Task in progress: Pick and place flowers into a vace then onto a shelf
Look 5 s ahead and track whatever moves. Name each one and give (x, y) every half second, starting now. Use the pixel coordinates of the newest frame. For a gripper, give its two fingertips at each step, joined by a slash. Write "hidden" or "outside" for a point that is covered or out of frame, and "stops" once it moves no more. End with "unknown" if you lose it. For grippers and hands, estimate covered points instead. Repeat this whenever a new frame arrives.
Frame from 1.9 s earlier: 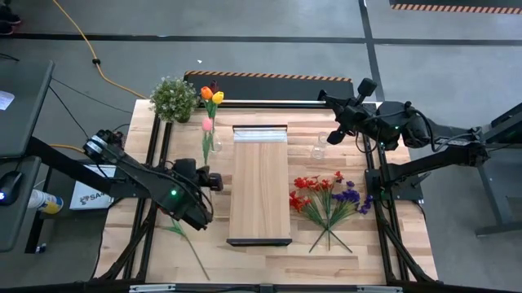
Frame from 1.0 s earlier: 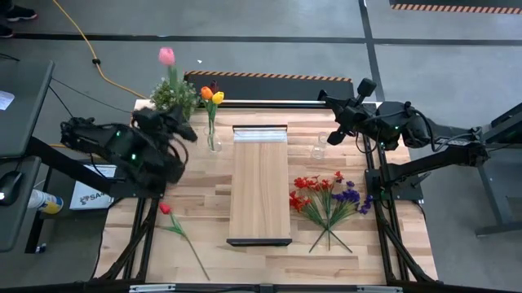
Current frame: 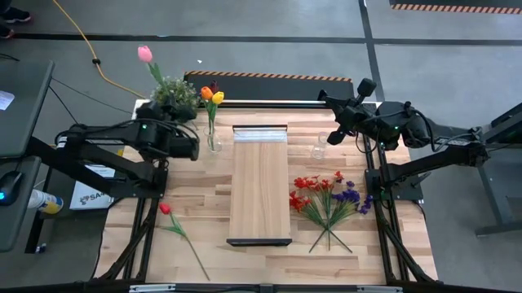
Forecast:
pink tulip: (161, 81) (169, 89) (172, 90) (175, 90) (181, 92) (186, 95) (189, 97) (195, 102) (195, 109) (194, 115) (190, 121)
robot's left gripper: (171, 94)/(173, 94) (179, 101)/(180, 101) (184, 104)/(186, 104) (182, 100)/(184, 100) (188, 102)/(190, 102) (191, 103)/(192, 103) (194, 105)/(196, 105) (197, 110)/(203, 109) (198, 113)/(204, 113) (196, 121)/(203, 121) (197, 136)/(204, 139)

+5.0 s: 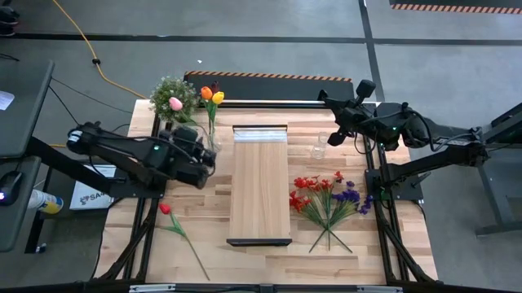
robot's left gripper: (197, 136)/(204, 139) (190, 184)/(196, 186) (177, 214)/(184, 214) (178, 232)/(185, 232) (179, 242)/(186, 241) (181, 243)/(188, 242) (184, 241)/(191, 241) (181, 246)/(188, 245) (185, 242)/(191, 241) stops

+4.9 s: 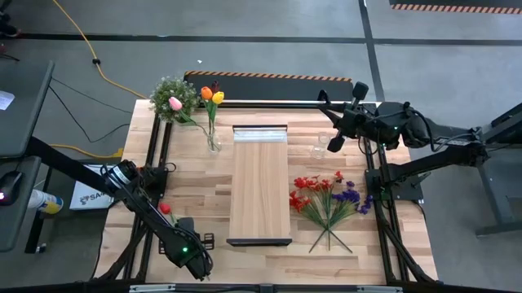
red tulip: (180, 234) (188, 229) (186, 215) (184, 201) (196, 184) (209, 167) (203, 119) (178, 84) (181, 84) (189, 86) (195, 89)
robot's left gripper: (187, 239)/(194, 238) (191, 237)/(192, 237) (192, 232)/(193, 232) (186, 214)/(187, 214) (202, 202)/(203, 202) (211, 187)/(212, 187) (208, 139)/(209, 140) (189, 102)/(190, 102) (192, 99)/(194, 99) (198, 100)/(200, 100) (201, 100)/(202, 100)
robot's right gripper: (319, 106)/(319, 106) (318, 107)/(318, 107) (318, 106)/(318, 106) (318, 106)/(318, 106) (317, 107)/(317, 107) (317, 107)/(317, 107) (320, 103)/(320, 103) (322, 100)/(322, 100) (323, 96)/(323, 96) stops

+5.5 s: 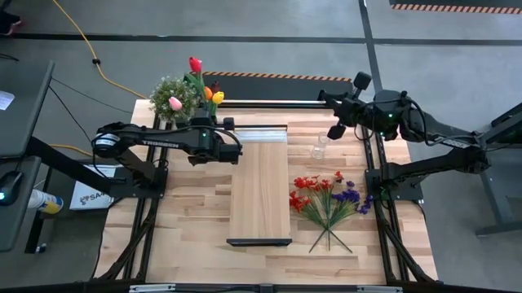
red tulip: (201, 91) (206, 93) (210, 98) (210, 105) (212, 112) (214, 117) stops
robot's left gripper: (207, 103)/(208, 103) (211, 106)/(212, 106) (214, 109)/(215, 109) (212, 112)/(215, 112) (212, 119)/(217, 119) (212, 132)/(217, 133) (213, 144)/(218, 146) (218, 163)/(222, 165) (220, 184)/(224, 187) (215, 183)/(219, 186) (203, 191)/(207, 194)
robot's right gripper: (322, 94)/(322, 94) (321, 96)/(321, 96) (321, 97)/(321, 97) (321, 97)/(321, 97) (321, 97)/(321, 97) (321, 97)/(321, 97) (321, 97)/(321, 97) (321, 98)/(321, 98) (327, 117)/(327, 117) (338, 159)/(338, 159) (346, 179)/(346, 179)

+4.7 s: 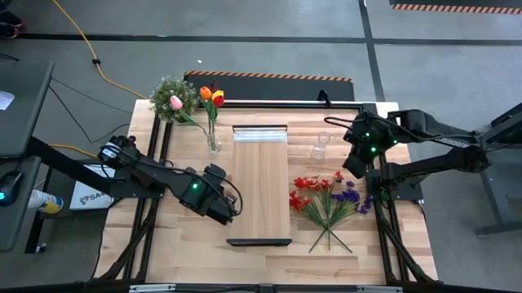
robot's left gripper: (213, 184)/(217, 186) (199, 198)/(203, 200) (191, 211)/(195, 213) stops
robot's right gripper: (343, 167)/(343, 167) (349, 184)/(349, 184) (354, 203)/(354, 203) (337, 220)/(341, 218) (333, 216)/(339, 213) (328, 208)/(334, 206) (328, 210)/(334, 208) (324, 213)/(331, 210) (324, 214)/(331, 210) (322, 214)/(328, 211) (322, 212)/(327, 210)

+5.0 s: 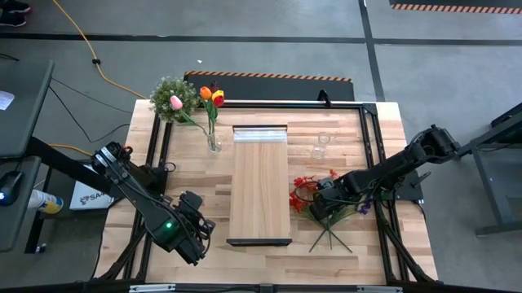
orange-red flower bunch: (323, 200) (320, 199) (320, 200) (323, 193) (326, 186) (328, 185) (324, 175) (330, 148) (362, 110) (383, 91) (378, 94)
robot's right gripper: (322, 212)/(327, 210) (325, 210)/(326, 210) (327, 212)/(327, 212) (330, 204)/(330, 204) (330, 198)/(330, 198) (333, 200)/(333, 200) (330, 193)/(330, 193) (330, 167)/(330, 167) (352, 127)/(352, 127) (369, 107)/(369, 107) (366, 107)/(366, 107)

